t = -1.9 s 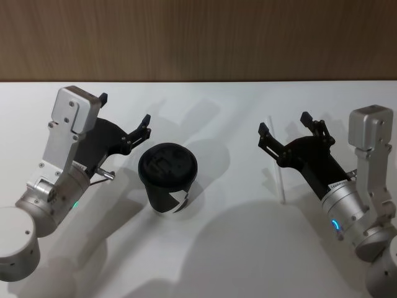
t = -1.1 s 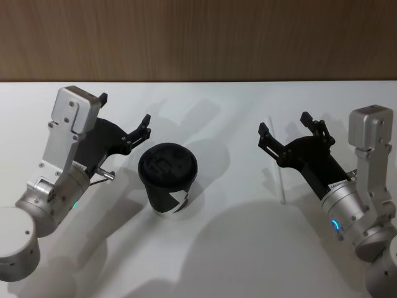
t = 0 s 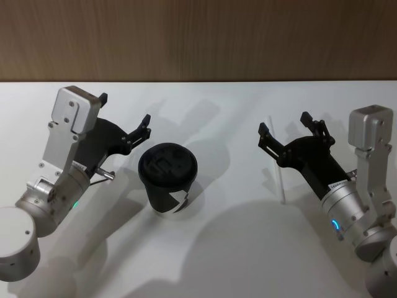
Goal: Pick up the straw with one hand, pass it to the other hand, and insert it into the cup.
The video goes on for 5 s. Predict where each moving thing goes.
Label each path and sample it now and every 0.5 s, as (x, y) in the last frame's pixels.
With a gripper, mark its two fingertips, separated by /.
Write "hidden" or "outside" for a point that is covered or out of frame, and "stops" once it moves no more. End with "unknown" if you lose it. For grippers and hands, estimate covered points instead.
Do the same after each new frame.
robot's right gripper: (263, 126)/(304, 114) (263, 126)/(304, 114) (263, 125)/(304, 114) (269, 129)/(310, 119) (265, 151)/(304, 141) (265, 177)/(303, 166) (267, 187)/(305, 175) (266, 187)/(303, 174) (266, 185)/(303, 171) (267, 185)/(303, 172) (269, 185)/(300, 174)

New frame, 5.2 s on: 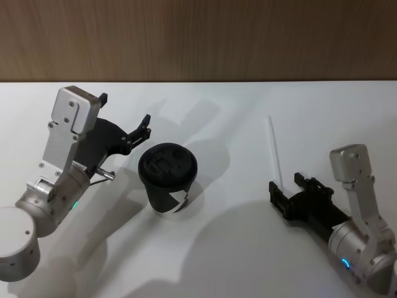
white straw: (276, 160) (262, 160) (259, 160) (264, 129) (268, 88) (269, 46) (274, 32) (270, 29) (254, 30) (227, 20) (207, 7)
robot's right gripper: (272, 185)/(297, 176) (277, 189)/(285, 186) (279, 190)/(281, 190) (289, 167)/(291, 167) (295, 129)/(296, 128) (296, 92)/(297, 91) (296, 68)/(298, 67) (292, 57)/(293, 56) (269, 47)/(269, 45) (229, 33)/(230, 32) (222, 22)/(222, 21)

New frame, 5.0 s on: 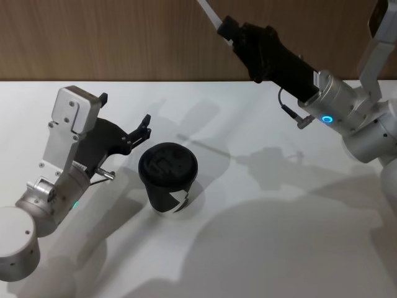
robot's left gripper: (105, 95)/(146, 117) (105, 91)/(147, 112) (113, 68)/(155, 88) (125, 44)/(163, 60) (135, 19)/(164, 30) outside outside outside outside outside outside
robot's right gripper: (222, 22)/(222, 21) (224, 16)/(224, 15) stops

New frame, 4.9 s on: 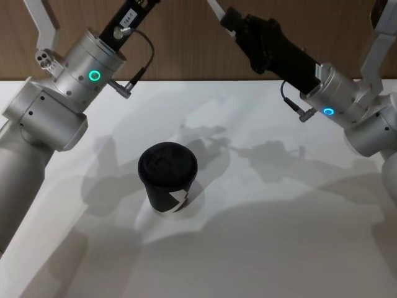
white straw: (212, 2) (210, 1) (207, 1) (185, 2) (164, 11) (159, 30) (154, 49) (156, 59) (161, 64) (166, 69) (168, 76)
robot's left gripper: outside outside outside outside outside (150, 29)/(151, 30) (157, 47)/(158, 47) (168, 55)/(169, 56) (176, 60)/(177, 61) (178, 67)/(179, 68) (180, 73)/(181, 74)
robot's right gripper: (225, 13)/(225, 12) (225, 13)/(225, 12) (220, 16)/(224, 6) (216, 23)/outside (216, 27)/outside stops

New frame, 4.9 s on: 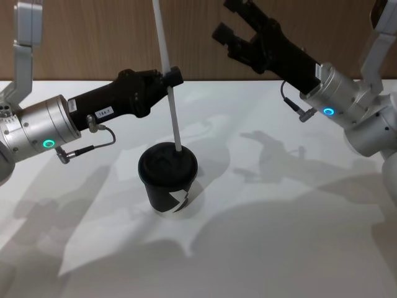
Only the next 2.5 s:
white straw: (167, 74) (171, 85) (174, 94) (183, 124) (185, 141) (185, 141)
robot's left gripper: (179, 72)/(180, 73) (183, 81)/(183, 82) (185, 87)/(185, 88) (184, 86)/(191, 95) (168, 85)/(183, 105) (155, 87)/(171, 108)
robot's right gripper: (216, 27)/outside (216, 27)/outside (216, 27)/outside (216, 27)/outside (218, 20)/outside (232, 20)/outside

